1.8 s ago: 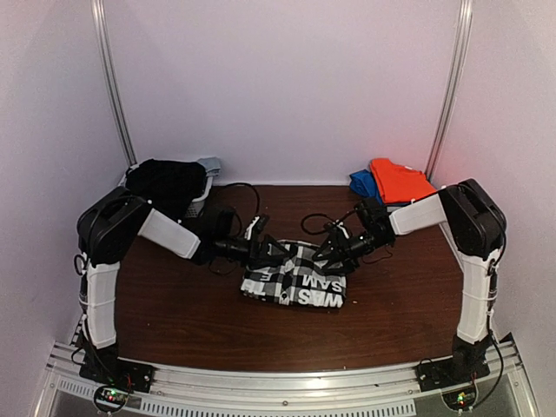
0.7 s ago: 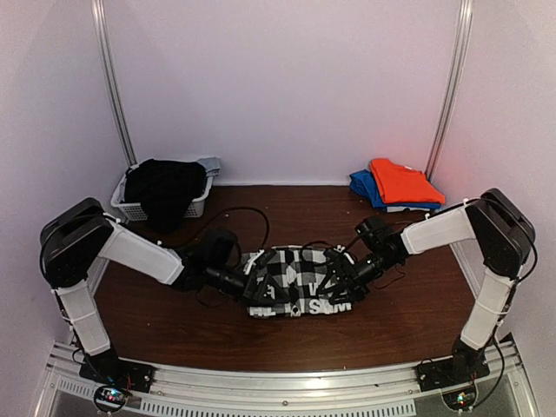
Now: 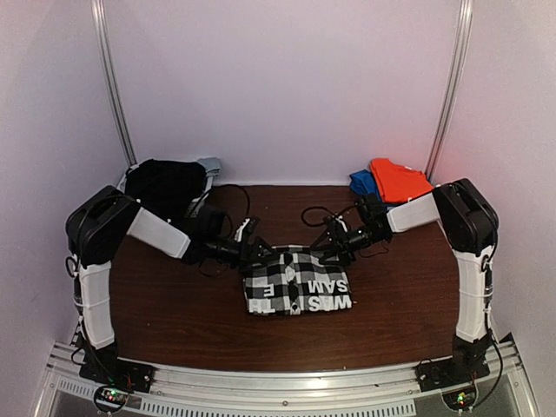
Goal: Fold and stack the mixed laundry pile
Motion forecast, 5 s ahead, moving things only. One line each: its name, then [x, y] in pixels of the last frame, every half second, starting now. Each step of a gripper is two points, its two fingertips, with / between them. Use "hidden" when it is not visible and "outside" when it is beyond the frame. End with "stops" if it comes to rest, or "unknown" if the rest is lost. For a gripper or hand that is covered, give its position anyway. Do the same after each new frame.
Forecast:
black and white checkered shirt: [296, 281] [293, 279] [293, 279] [293, 279] [292, 277] [293, 274] [311, 260] [339, 240] [367, 219] [364, 230] [316, 264]
left gripper: [278, 253]/[268, 262] [281, 224]/[265, 234] [317, 275]/[303, 284] [342, 311]/[329, 318] [342, 304]/[328, 312] [341, 293]/[329, 300] [325, 277]/[313, 286] [300, 260]/[286, 272] [275, 242]/[258, 258] [245, 236]/[232, 253] [220, 238]/[212, 253]
right gripper: [311, 248]/[321, 260] [331, 223]/[340, 236] [345, 251]/[354, 266] [354, 271]/[364, 289] [356, 270]/[363, 291] [346, 269]/[352, 288] [350, 248]/[355, 264] [365, 215]/[369, 228] [379, 183]/[383, 193] [338, 210]/[346, 221] [271, 235]/[287, 240]

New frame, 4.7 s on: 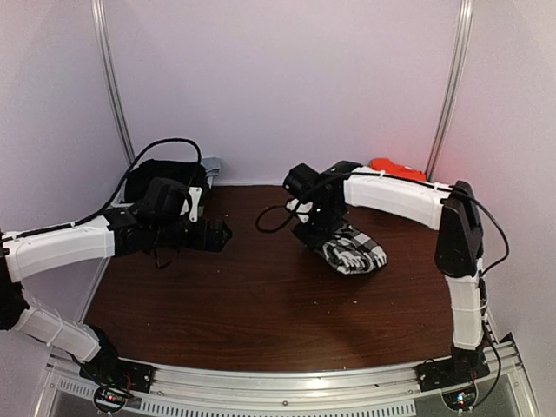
black and white checkered shirt: [347, 247] [295, 276] [291, 280] [288, 283] [285, 287] [285, 287] [285, 287] [286, 283] [287, 278] stops
left gripper: [232, 233]/[222, 249] [212, 242]/[205, 256] [226, 247]/[218, 259] [241, 252]/[231, 261] [254, 257]/[244, 263] [251, 258]/[242, 264] [248, 259]/[241, 265] [248, 248]/[239, 255] [249, 235]/[238, 243] [264, 237]/[250, 246] [322, 289]/[305, 297]
right gripper: [303, 238]/[314, 249] [249, 233]/[268, 233] [279, 239]/[294, 241] [309, 245]/[321, 250] [338, 251]/[347, 258] [335, 256]/[343, 262] [332, 261]/[338, 266] [336, 248]/[345, 253] [342, 230]/[355, 237] [349, 223]/[364, 231] [353, 251]/[366, 262]

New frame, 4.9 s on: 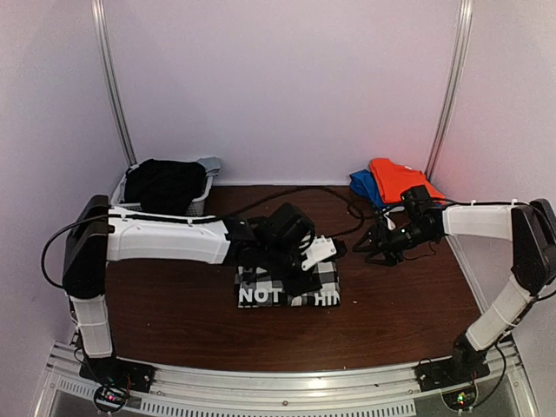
black and white checkered shirt: [288, 274] [288, 274] [288, 274] [288, 270] [288, 269] [285, 270] [306, 240] [327, 208] [351, 188] [375, 172] [397, 157]
left gripper: [321, 285]/[305, 293] [323, 306]/[307, 313] [323, 299]/[308, 305] [315, 289]/[302, 296] [313, 288]/[301, 295] [311, 287]/[299, 294] [296, 274]/[281, 284] [281, 261]/[263, 274] stops
right gripper: [353, 249]/[366, 260] [354, 256]/[365, 271] [342, 262]/[350, 281] [331, 260]/[337, 284] [326, 258]/[332, 279] [322, 256]/[329, 276] [335, 217]/[340, 232] [348, 176]/[352, 186] [369, 155]/[372, 164] [392, 141]/[395, 150] [415, 129]/[417, 139]

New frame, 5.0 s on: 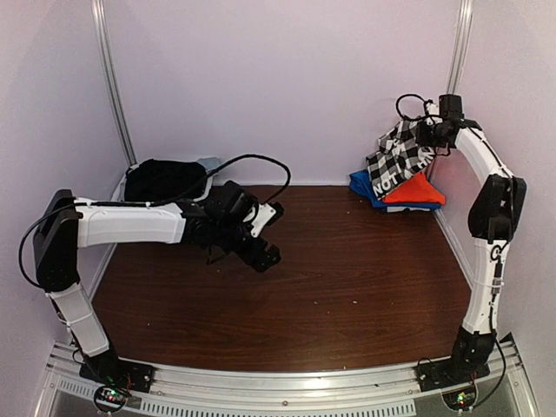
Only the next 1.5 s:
black and white checkered shirt: [398, 158] [402, 171] [404, 176] [404, 176]
left gripper: [280, 256]/[262, 271] [275, 245]/[261, 259] [246, 213]/[233, 225] [200, 165]/[189, 175]
right gripper: [416, 131]/[418, 141] [424, 154]/[427, 163] [428, 151]/[434, 160] [429, 131]/[439, 140]

